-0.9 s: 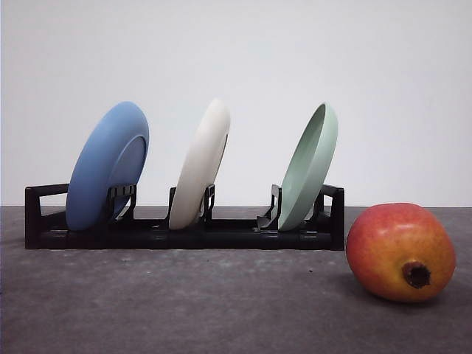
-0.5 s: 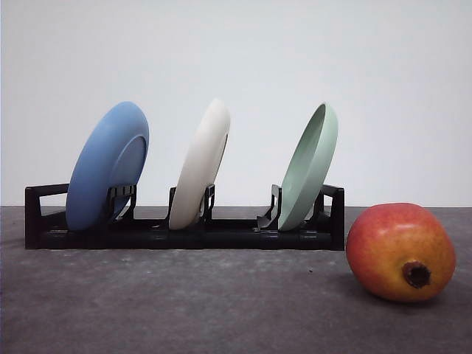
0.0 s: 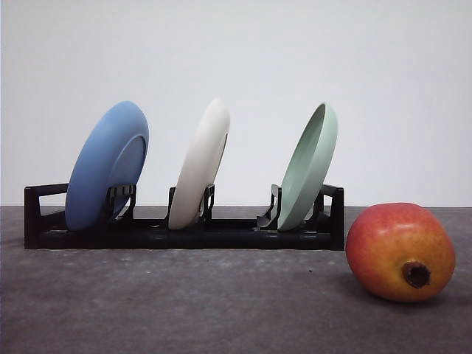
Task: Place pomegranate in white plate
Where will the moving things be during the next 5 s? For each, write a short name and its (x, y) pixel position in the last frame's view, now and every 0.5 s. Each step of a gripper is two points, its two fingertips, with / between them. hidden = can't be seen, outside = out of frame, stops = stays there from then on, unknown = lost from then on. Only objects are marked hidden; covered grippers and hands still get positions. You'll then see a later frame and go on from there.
white plate: (200, 164) (200, 164) (200, 164) (200, 164) (200, 164) (200, 164) (200, 164) (200, 164) (200, 159) (202, 134) (203, 108)
black gripper: outside outside outside outside outside (149, 20)/(199, 0) (183, 86)/(232, 65) (200, 127)/(244, 113) (216, 116)/(239, 110) (222, 86)/(240, 81) (227, 55)/(240, 52)

